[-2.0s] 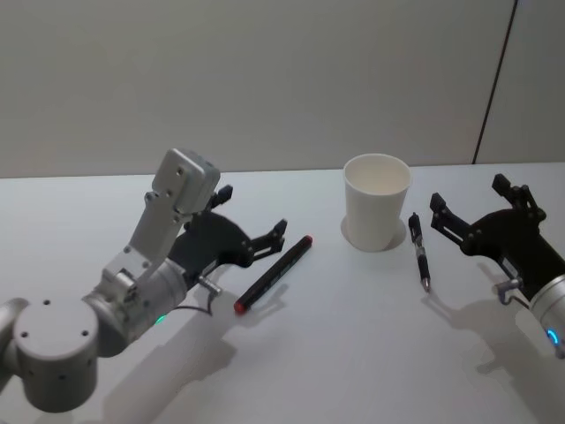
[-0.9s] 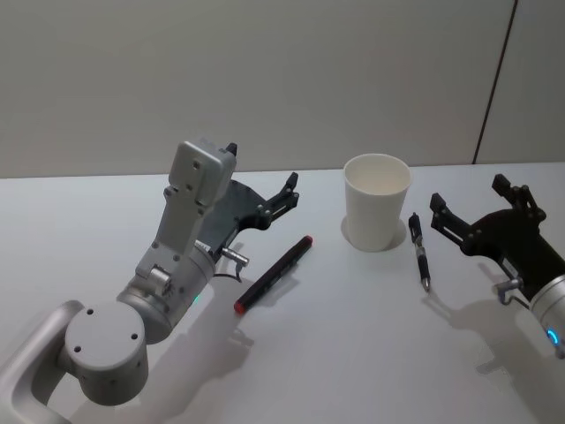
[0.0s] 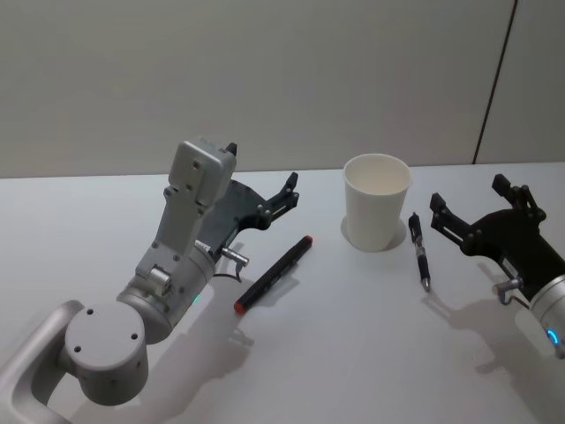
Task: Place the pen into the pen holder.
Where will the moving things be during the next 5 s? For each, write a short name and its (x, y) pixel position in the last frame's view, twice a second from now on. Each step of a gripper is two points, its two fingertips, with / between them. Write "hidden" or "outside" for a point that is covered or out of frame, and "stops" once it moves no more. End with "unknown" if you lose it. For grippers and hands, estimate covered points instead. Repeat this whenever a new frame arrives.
robot's left gripper: (234, 149)/(291, 178) (234, 149)/(291, 178) (234, 153)/(289, 182) (224, 163)/(277, 195) (215, 185)/(265, 219) (219, 207)/(266, 243) (224, 223)/(270, 258) (232, 238)/(277, 269) (244, 250)/(288, 281) (252, 254)/(294, 286) (256, 258)/(298, 290)

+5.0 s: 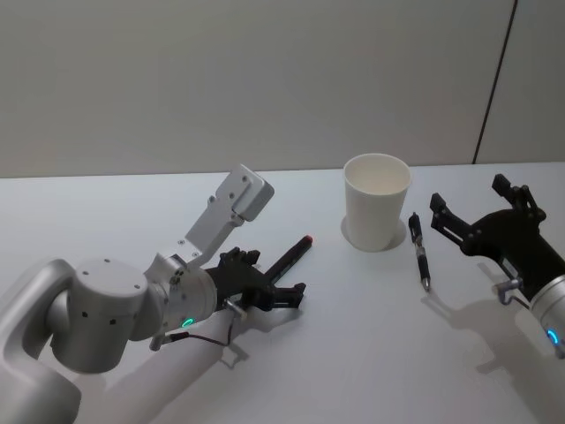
black marker with red ends: (274, 275) (274, 275) (274, 275) (275, 275) (277, 275) (277, 272) (272, 234) (259, 179) (269, 158) (315, 181) (353, 195)
robot's left gripper: (256, 258)/(298, 290) (254, 260)/(297, 290) (253, 261)/(295, 289) (261, 266)/(287, 283) (268, 272)/(276, 278) (268, 270)/(277, 275) (264, 230)/(273, 235) (250, 178)/(259, 182) (259, 162)/(268, 167) (301, 184)/(309, 192) (338, 201)/(345, 210)

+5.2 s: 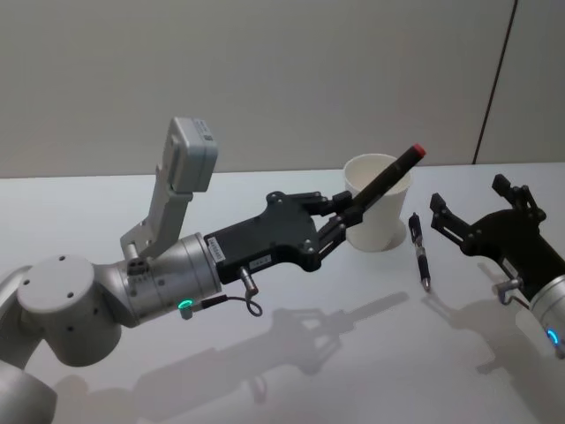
black marker with red ends: (367, 197) (388, 199) (396, 200) stops
robot's left gripper: (351, 202)/(358, 211) (371, 205)/(378, 214) (378, 206)/(385, 215) stops
robot's right gripper: (434, 196)/(494, 177) (434, 196)/(494, 177) (431, 194)/(491, 173) (434, 198)/(495, 174) (446, 215)/(504, 191) (455, 220)/(504, 204) (460, 209)/(495, 206) (442, 190)/(464, 201) (407, 177)/(426, 188) (395, 172)/(416, 185) (397, 171)/(420, 186)

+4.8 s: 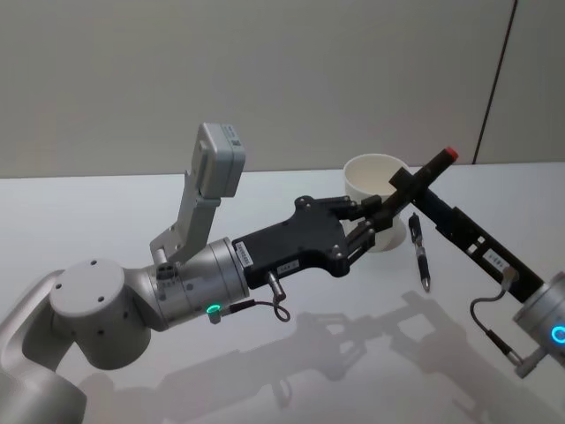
black marker with red ends: (398, 200) (398, 200) (398, 200) (398, 200) (398, 200) (399, 200) (399, 201) (399, 201) (415, 197) (422, 169) (427, 136)
robot's left gripper: (380, 206)/(388, 215) (380, 206)/(388, 215) (380, 206)/(388, 215) (380, 206)/(388, 215) (380, 206)/(388, 215) (380, 206)/(388, 216) (377, 197)/(398, 223) (368, 188)/(406, 234) stops
robot's right gripper: (398, 171)/(420, 186) (390, 168)/(414, 183) (384, 168)/(409, 182) (386, 168)/(406, 180) (392, 172)/(401, 177) (395, 174)/(400, 177) (396, 174)/(401, 177) (395, 174)/(401, 177) (410, 170)/(416, 173) (446, 151)/(454, 152) (453, 110)/(464, 108)

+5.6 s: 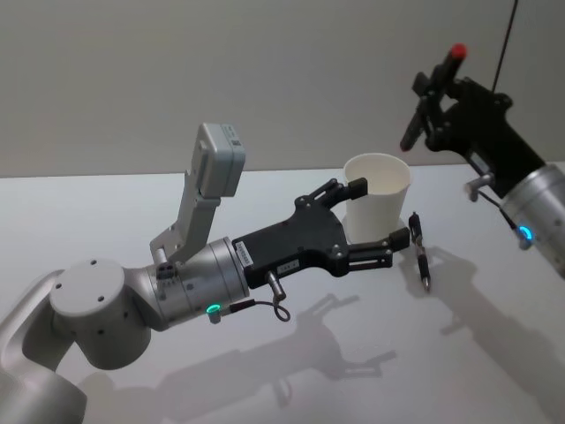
black marker with red ends: (433, 96) (411, 128) (389, 159) (372, 186) (379, 200) stops
robot's left gripper: (367, 187)/(407, 236) (367, 187)/(407, 236) (367, 187)/(407, 236) (367, 187)/(407, 236) (367, 187)/(407, 236) (367, 187)/(406, 236) (367, 187)/(407, 236) (350, 182)/(392, 226) (317, 172)/(365, 211) (281, 162)/(333, 196) (245, 152)/(301, 182)
robot's right gripper: (419, 76)/(432, 71) (383, 92)/(395, 85) (361, 118)/(372, 112) (342, 131)/(372, 115) (331, 139)/(381, 114) (336, 130)/(388, 104) (356, 124)/(410, 100) (371, 137)/(426, 114) (402, 166)/(459, 145) (432, 193)/(492, 174) (435, 196)/(495, 177)

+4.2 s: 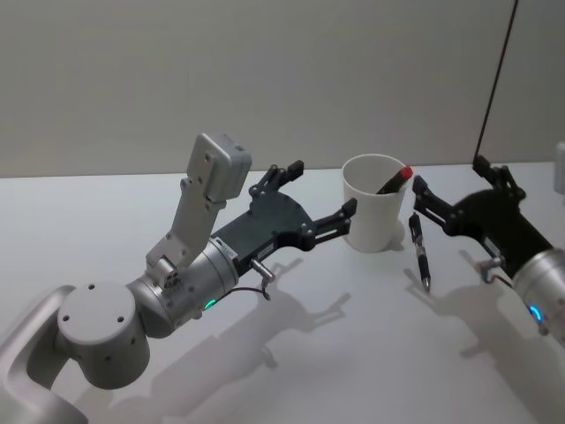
robot's left gripper: (303, 168)/(352, 205) (266, 157)/(319, 190) (236, 149)/(292, 178) stops
robot's right gripper: (416, 179)/(475, 159) (435, 196)/(495, 177) (434, 196)/(495, 177) (435, 197)/(496, 178) (448, 201)/(510, 184) (456, 198)/(519, 184) (453, 192)/(516, 182) (439, 200)/(500, 192) (427, 208)/(486, 199) (416, 217)/(473, 208) (403, 222)/(458, 213)

